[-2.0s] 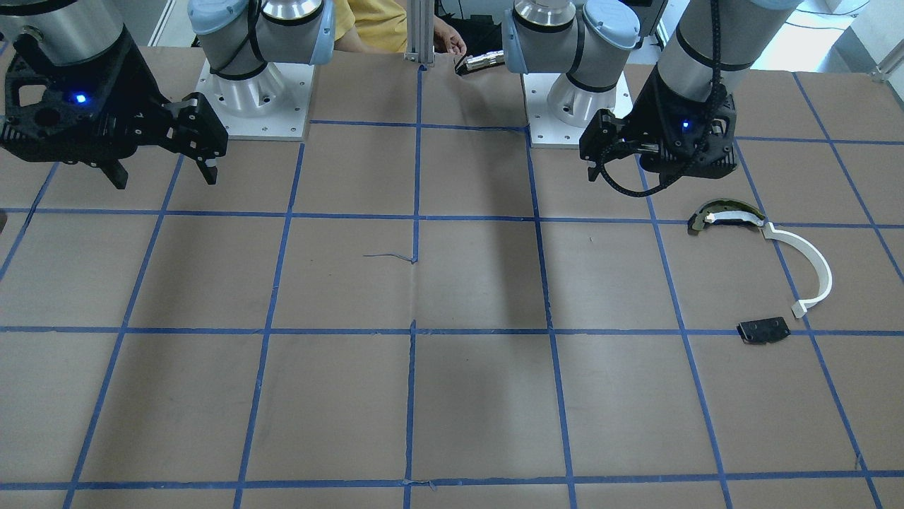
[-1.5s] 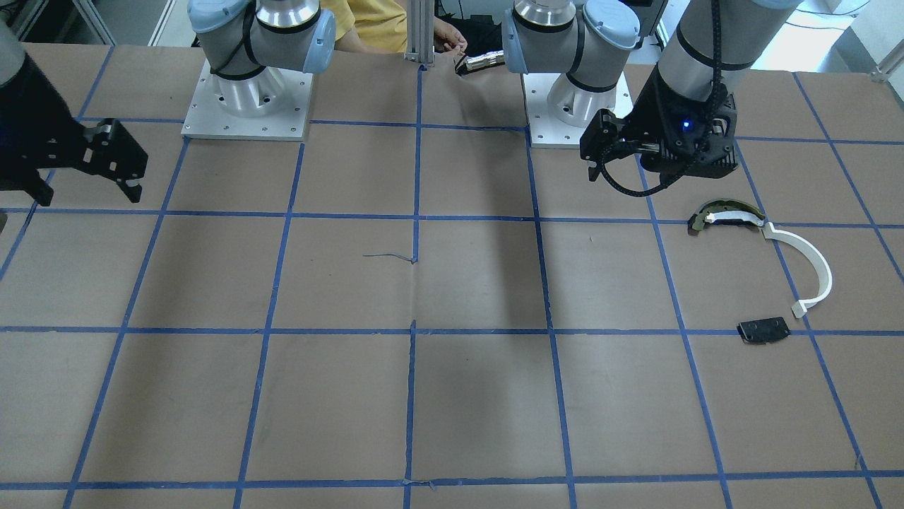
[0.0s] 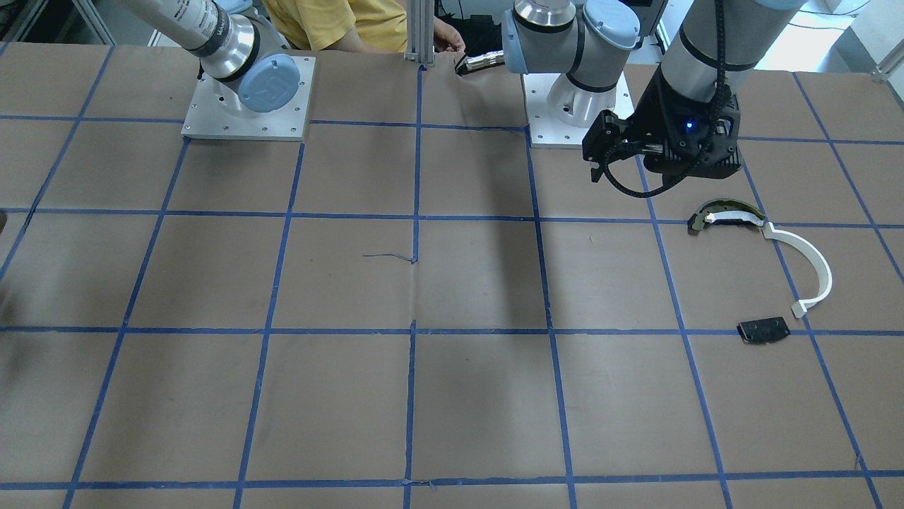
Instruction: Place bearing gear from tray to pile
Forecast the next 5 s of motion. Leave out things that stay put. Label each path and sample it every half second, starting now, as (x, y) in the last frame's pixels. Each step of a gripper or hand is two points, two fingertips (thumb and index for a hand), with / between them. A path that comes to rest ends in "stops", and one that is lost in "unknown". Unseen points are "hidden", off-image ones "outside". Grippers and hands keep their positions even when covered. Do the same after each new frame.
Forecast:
robot's right gripper: outside outside outside outside outside outside outside (7, 278)/outside (192, 308)/(176, 315) (378, 315)/(364, 318) (453, 293)/(439, 295)

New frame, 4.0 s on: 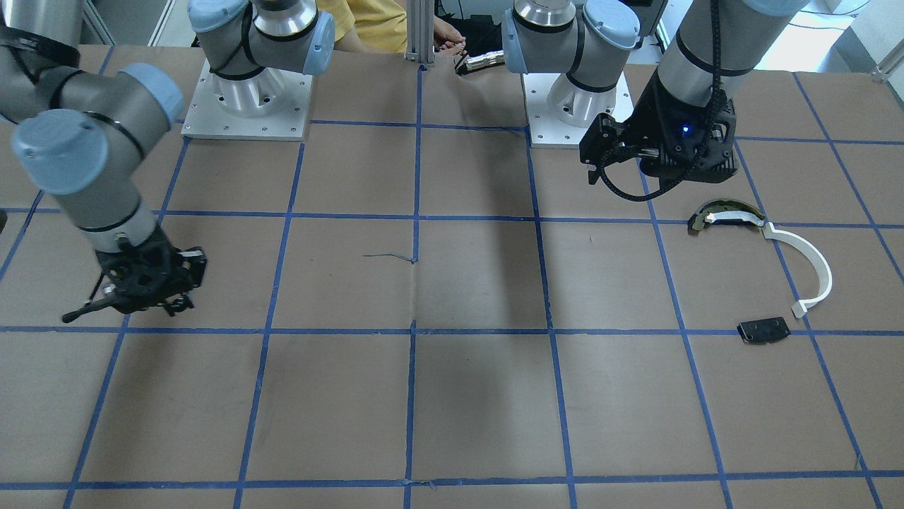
human hand: (451, 47)/(463, 49) (451, 48)/(463, 51) (451, 49)/(462, 53) (451, 49)/(462, 54) (451, 49)/(462, 53) (451, 48)/(462, 53) (453, 37)/(465, 43) (457, 15)/(470, 26) outside outside outside
robot's left gripper: (657, 187)/(593, 181) (657, 187)/(593, 181) (657, 187)/(593, 181) (663, 187)/(599, 181) (627, 230)/(565, 225) (532, 282)/(477, 276) (486, 300)/(435, 290) (473, 306)/(428, 297) (467, 306)/(433, 299) (463, 303)/(440, 298) (460, 304)/(448, 301)
robot's right gripper: (178, 307)/(162, 313) (366, 316)/(351, 319) (452, 294)/(439, 296) (421, 307)/(375, 310) (170, 329)/(100, 332) outside outside outside outside outside outside

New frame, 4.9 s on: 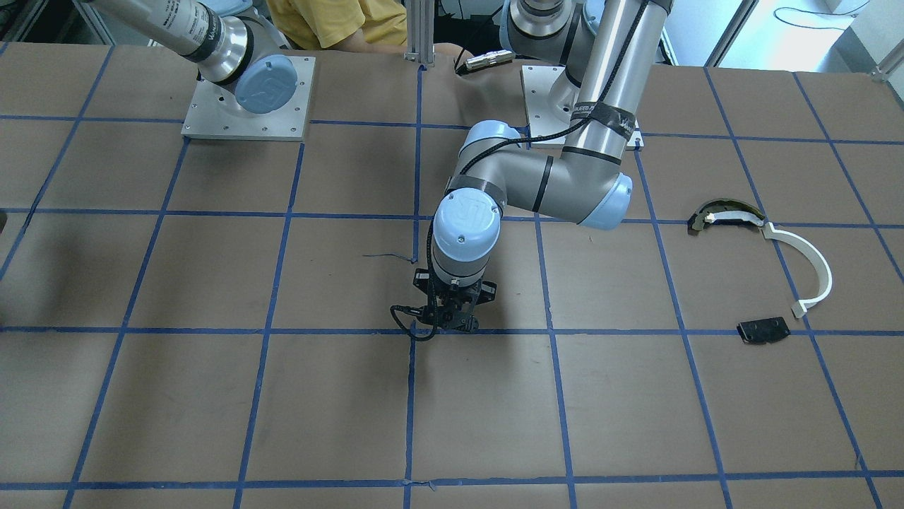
robot's left gripper: (459, 303)/(447, 301) (528, 326)/(514, 325) (681, 335)/(667, 336) (784, 295)/(772, 296) (773, 283)/(763, 284) (765, 280)/(755, 280) (763, 271)/(753, 272) (783, 268)/(747, 270) (769, 320)/(716, 319) (592, 337)/(539, 339) (492, 314)/(441, 313)
robot's right gripper: outside outside outside (203, 319)/(186, 321) (387, 305)/(374, 309) (431, 292)/(418, 296) (426, 301)/(401, 309) (323, 300)/(255, 315) (242, 223)/(160, 234) (247, 201)/(165, 207) (248, 188)/(169, 191)

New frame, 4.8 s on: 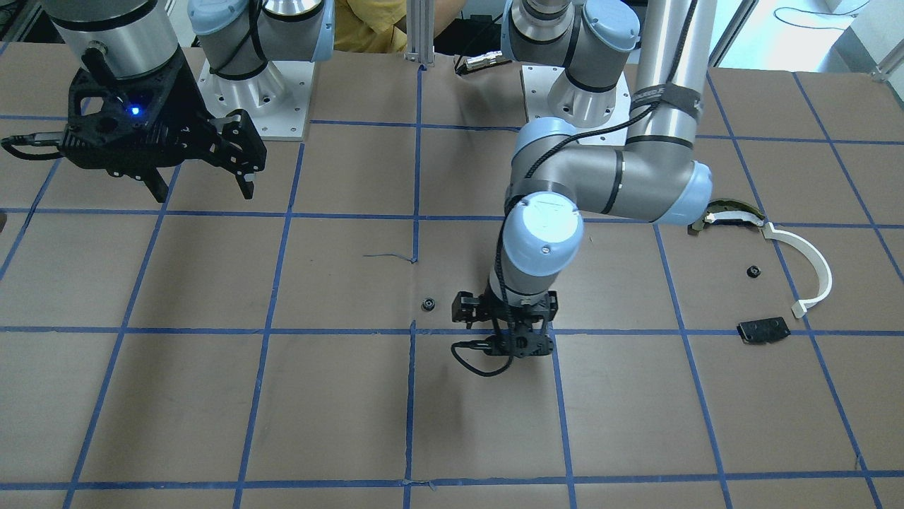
small black bearing gear: (428, 304) hidden hidden hidden hidden hidden hidden hidden hidden hidden (743, 269)
robot's left gripper: (525, 324)/(473, 324) (471, 310)/(421, 307) (456, 305)/(408, 302) (449, 306)/(415, 303) (440, 307)/(423, 305) (447, 313)/(434, 312) (570, 348)/(556, 349) (714, 335)/(701, 336) (776, 292)/(763, 293) (753, 275)/(742, 276) (753, 269)/(742, 270)

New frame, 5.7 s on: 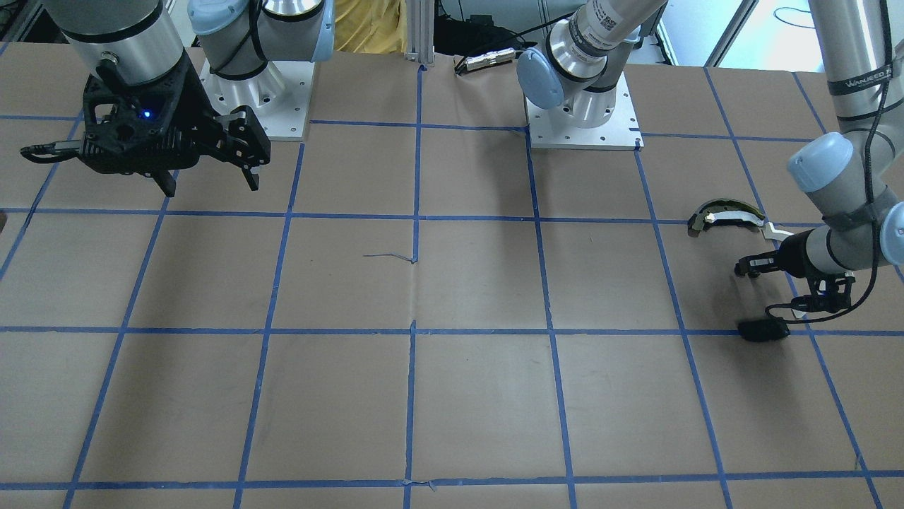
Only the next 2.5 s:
robot's left gripper: (759, 267)/(734, 270) (784, 275)/(741, 279) (769, 290)/(714, 291) (722, 251)/(656, 247) (669, 212)/(602, 208) (650, 187)/(585, 182)

